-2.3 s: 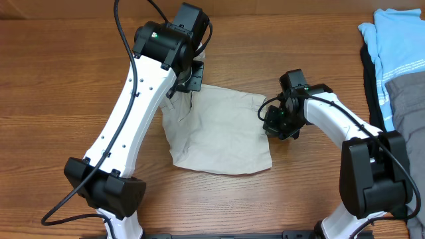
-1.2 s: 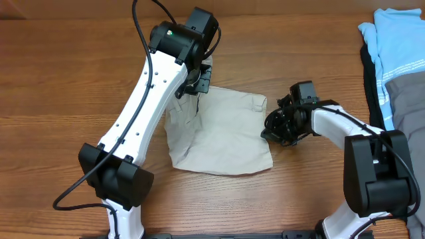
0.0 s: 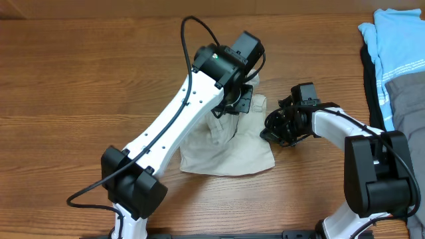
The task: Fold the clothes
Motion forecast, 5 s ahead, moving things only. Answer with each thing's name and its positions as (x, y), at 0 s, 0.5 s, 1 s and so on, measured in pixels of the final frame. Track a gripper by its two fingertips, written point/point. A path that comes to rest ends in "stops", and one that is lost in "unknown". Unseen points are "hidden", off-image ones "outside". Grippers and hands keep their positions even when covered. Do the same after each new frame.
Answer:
beige shorts: (228, 130) (229, 132) (230, 133) (232, 135) (232, 135) (233, 135) stops
robot's left gripper: (231, 108)/(233, 108) (235, 110)/(238, 110) (246, 99)/(262, 100) (242, 91)/(242, 91) (254, 96)/(254, 96) (253, 81)/(253, 81) (265, 84)/(265, 84) (272, 109)/(272, 109) (273, 111)/(273, 112) (272, 112)/(273, 112) (268, 120)/(268, 120)
robot's right gripper: (261, 136)/(261, 136) (263, 138)/(263, 138) (297, 112)/(299, 114) (268, 136)/(268, 136) (268, 169)/(269, 169) (269, 171)/(269, 171) (276, 148)/(277, 148) (275, 150)/(275, 151) (272, 159)/(282, 165) (269, 168)/(269, 168) (269, 172)/(269, 172)

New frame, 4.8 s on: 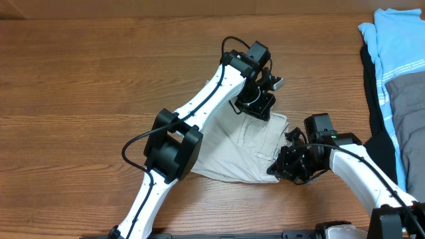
robot's left gripper: (268, 118)/(268, 118) (276, 120)/(276, 120) (275, 123)/(275, 123) (276, 123)/(276, 123) (278, 121)/(278, 121) (279, 119)/(279, 119) (280, 77)/(280, 77) (241, 92)/(241, 92) (236, 106)/(236, 106) (233, 81)/(234, 81) (220, 98)/(220, 98)
robot's right gripper: (269, 173)/(269, 173) (269, 172)/(269, 172) (269, 172)/(269, 172) (269, 172)/(269, 173) (273, 177)/(273, 177) (279, 174)/(280, 175) (282, 139)/(290, 144) (264, 153)/(264, 153) (259, 168)/(259, 168) (259, 166)/(259, 166) (260, 124)/(260, 124)

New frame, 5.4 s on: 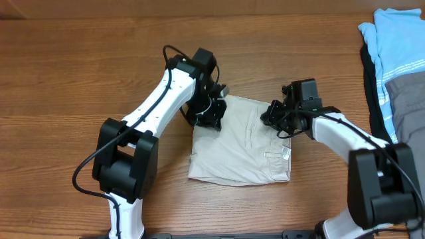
beige shorts: (239, 139) (239, 139) (240, 139) (240, 139) (240, 139) (241, 140) (241, 140) (241, 140) (240, 140) (220, 126) (197, 121)
robot's left gripper: (220, 129)/(220, 129) (211, 158)/(211, 158) (214, 145)/(214, 145) (247, 158)/(248, 158) (259, 161)/(259, 161) (260, 171)/(260, 171) (261, 172)/(261, 172) (235, 158)/(235, 158) (218, 170)/(218, 170) (180, 129)/(183, 128) (144, 91)/(161, 85)
robot's right gripper: (262, 118)/(262, 118) (262, 118)/(262, 118) (261, 121)/(261, 121) (268, 115)/(268, 115) (269, 113)/(269, 113) (270, 114)/(270, 114) (271, 113)/(272, 113) (313, 90)/(338, 111) (317, 90)/(342, 112) stops

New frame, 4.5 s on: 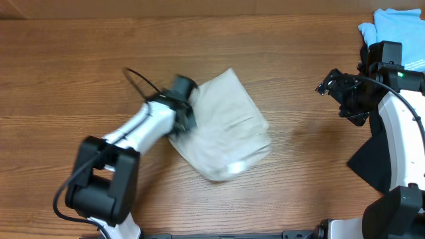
beige shorts: (220, 126) (197, 121) (197, 121) (197, 122) (194, 117) (185, 96) (183, 96) (184, 97) (185, 98) stops
robot's left gripper: (180, 129)/(183, 128) (144, 91)/(161, 85) (158, 140)/(173, 135) (159, 154)/(188, 145) (160, 159)/(188, 150) (117, 119)/(147, 109) (129, 85)/(163, 85) (121, 83)/(132, 82) (134, 103)/(134, 103) (137, 117)/(138, 117) (124, 94)/(149, 91)

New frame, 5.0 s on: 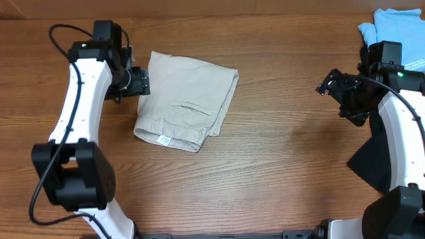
beige shorts: (186, 100) (186, 100) (186, 100) (186, 100) (184, 101) (169, 101) (138, 99) (102, 96) (81, 94) stops
robot's left gripper: (124, 94)/(149, 91) (136, 94)/(159, 93) (142, 89)/(167, 89) (139, 91)/(163, 90) (149, 96)/(160, 95) (142, 98)/(143, 98) (100, 84)/(101, 84) (52, 85)/(53, 85) (25, 82)/(58, 79) (95, 97)/(95, 97) (104, 115)/(104, 115)

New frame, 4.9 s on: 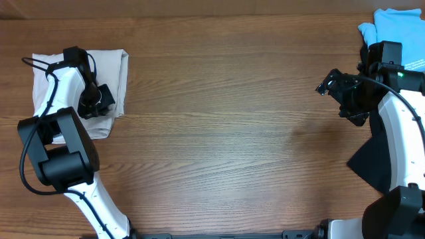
robot's left gripper: (105, 114)/(105, 114) (96, 108)/(96, 108) (108, 111)/(108, 111) (104, 118)/(104, 118) (104, 80)/(104, 80) (111, 76)/(111, 76) (128, 93)/(128, 93) (126, 95)/(126, 95) (128, 96)/(128, 96) (123, 95)/(123, 95) (118, 95)/(118, 95)

